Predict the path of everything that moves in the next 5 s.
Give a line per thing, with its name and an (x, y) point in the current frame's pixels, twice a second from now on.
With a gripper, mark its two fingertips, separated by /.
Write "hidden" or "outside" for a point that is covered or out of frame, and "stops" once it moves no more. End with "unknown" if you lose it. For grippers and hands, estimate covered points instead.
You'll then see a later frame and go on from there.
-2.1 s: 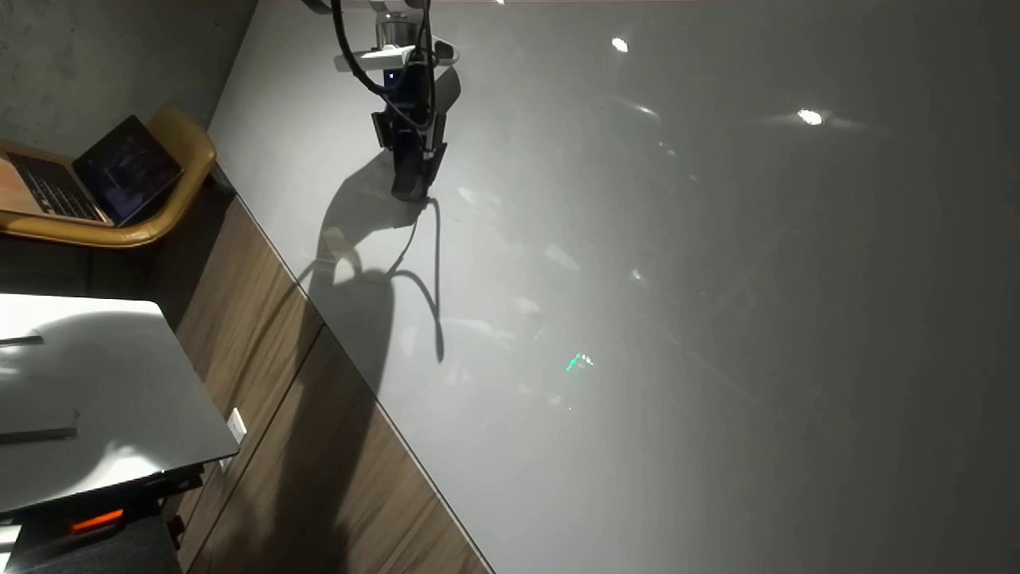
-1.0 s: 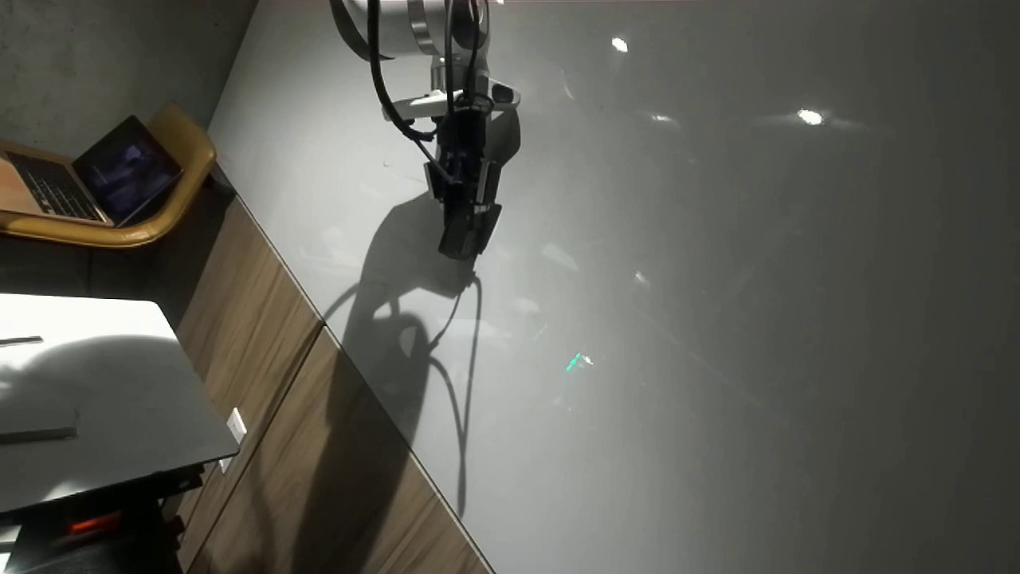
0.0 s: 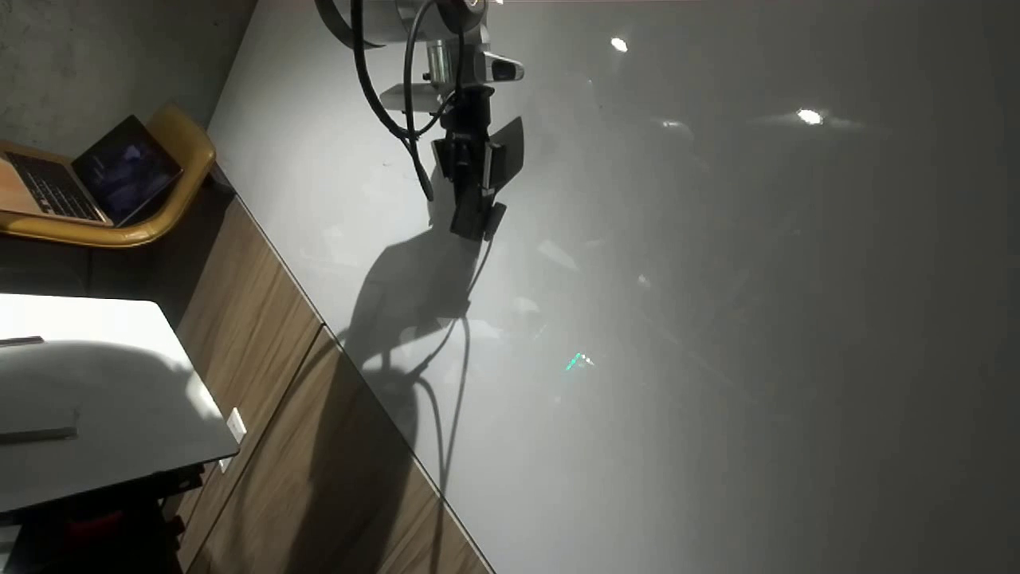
black whiteboard eraser: (470, 209) (452, 198) (436, 189) (419, 174) (400, 155) (381, 137) (375, 129) (375, 126) (375, 123) (392, 141) (408, 161)
gripper: (485, 211)/(464, 206) (470, 202)/(449, 197) (450, 193)/(429, 189) (437, 180)/(416, 177) (428, 164)/(407, 161) (398, 144)/(378, 140) (370, 127)/(349, 123) (371, 118)/(349, 114) (386, 127)/(364, 124) (405, 147)/(383, 144) (424, 174)/(402, 169)

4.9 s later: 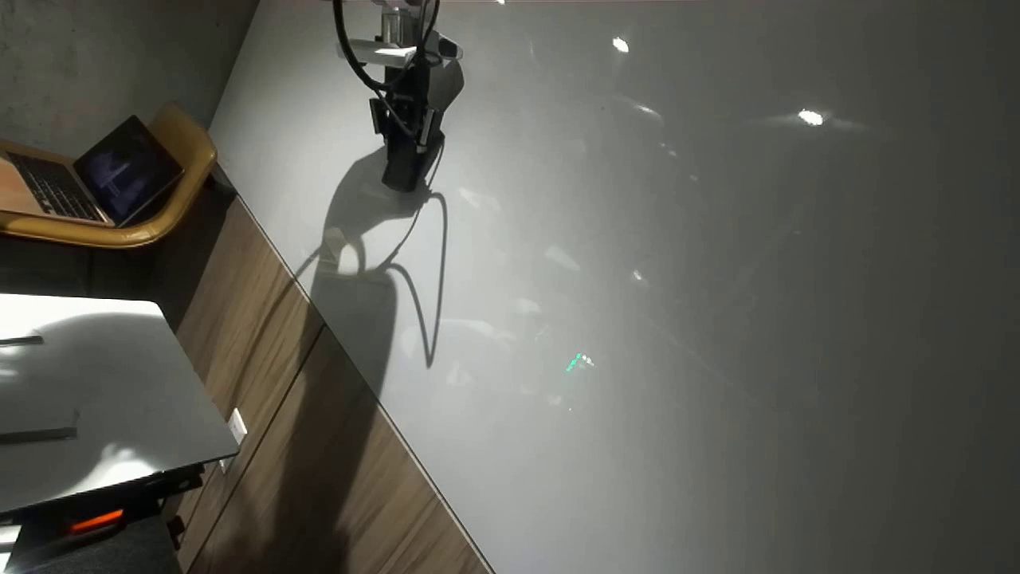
black whiteboard eraser: (403, 159) (420, 165) (397, 155) (372, 134) (363, 126) (373, 134) (396, 142) (408, 153) (408, 156) (391, 148) (382, 133)
gripper: (417, 167)/(395, 163) (435, 173)/(413, 168) (410, 163)/(389, 158) (384, 140)/(362, 137) (378, 134)/(356, 132) (386, 141)/(364, 140) (414, 149)/(391, 149) (426, 158)/(403, 159) (426, 162)/(403, 163) (407, 155)/(384, 156) (399, 145)/(376, 146)

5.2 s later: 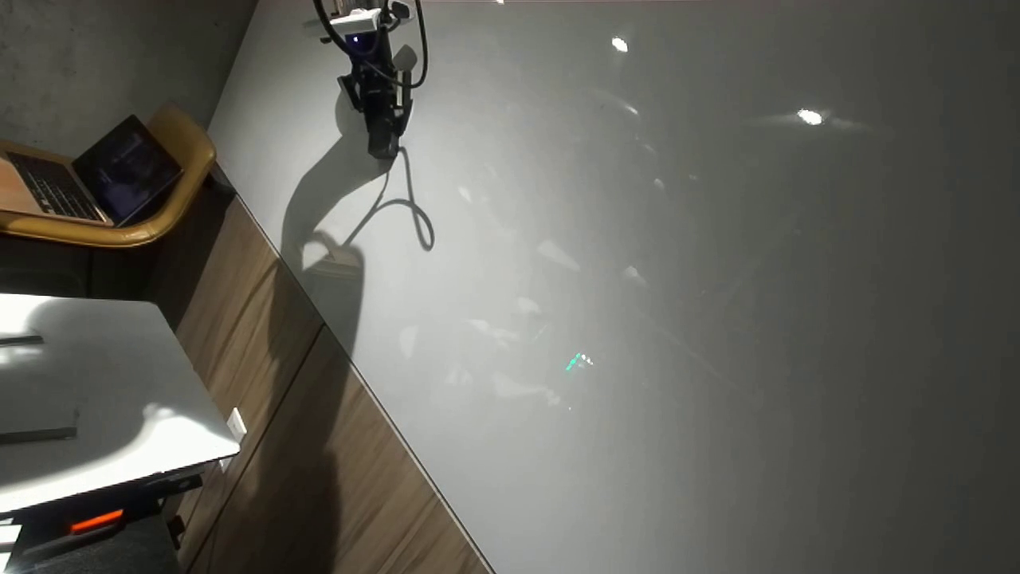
black whiteboard eraser: (379, 126) (378, 129) (377, 133) (380, 125) (387, 109) (393, 97) (397, 94) (387, 128) (387, 156) (397, 191) (426, 203)
gripper: (398, 132)/(376, 134) (402, 121)/(379, 123) (399, 127)/(377, 129) (391, 151)/(369, 152) (392, 146)/(370, 147) (413, 98)/(391, 100) (412, 101)/(391, 101) (401, 136)/(381, 133) (398, 165)/(379, 159) (408, 200)/(390, 195) (438, 208)/(417, 205)

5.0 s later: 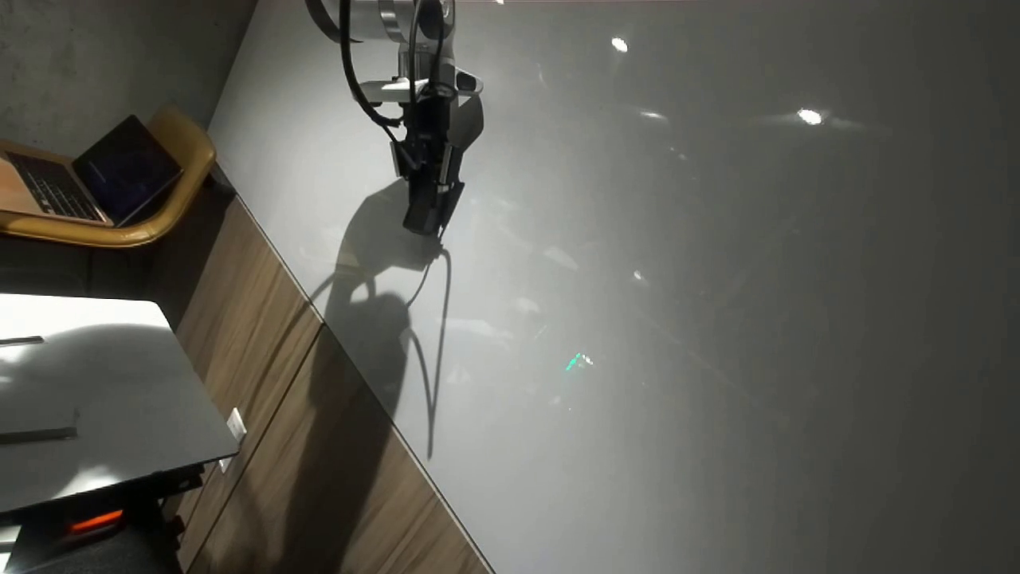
black whiteboard eraser: (426, 203) (358, 247) (291, 291) (227, 331) (209, 327) (181, 326) (169, 330) (171, 340) (174, 348) stops
gripper: (438, 208)/(417, 205) (377, 230)/(353, 221) (294, 287)/(268, 267) (239, 350)/(218, 322) (220, 346)/(201, 317) (180, 347)/(163, 319) (173, 348)/(157, 322) (181, 356)/(157, 315) (192, 354)/(166, 312) (201, 332)/(155, 299) (227, 252)/(172, 231)

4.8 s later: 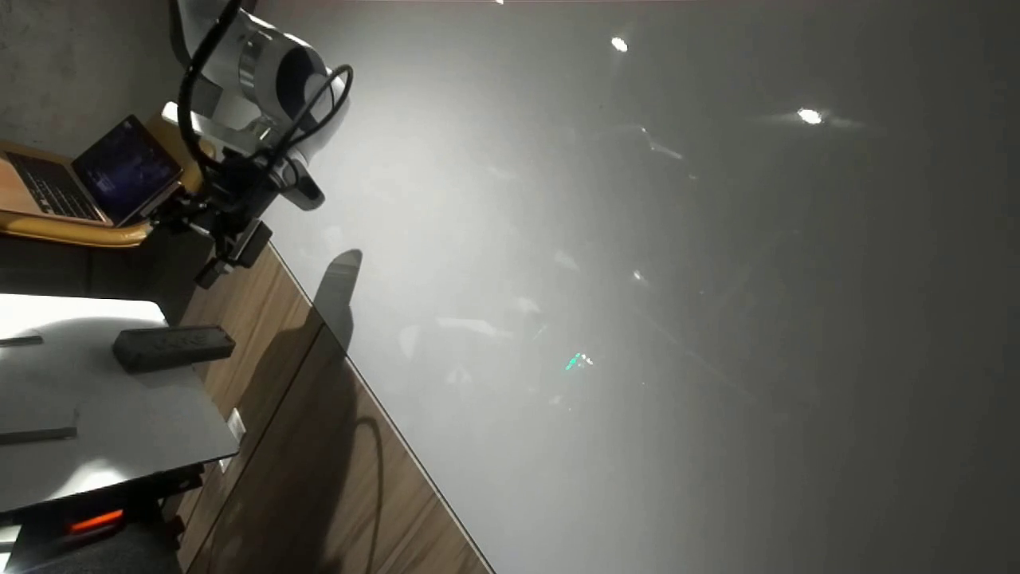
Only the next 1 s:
gripper: (201, 286)/(146, 260) (283, 215)/(234, 197) (349, 161)/(309, 145)

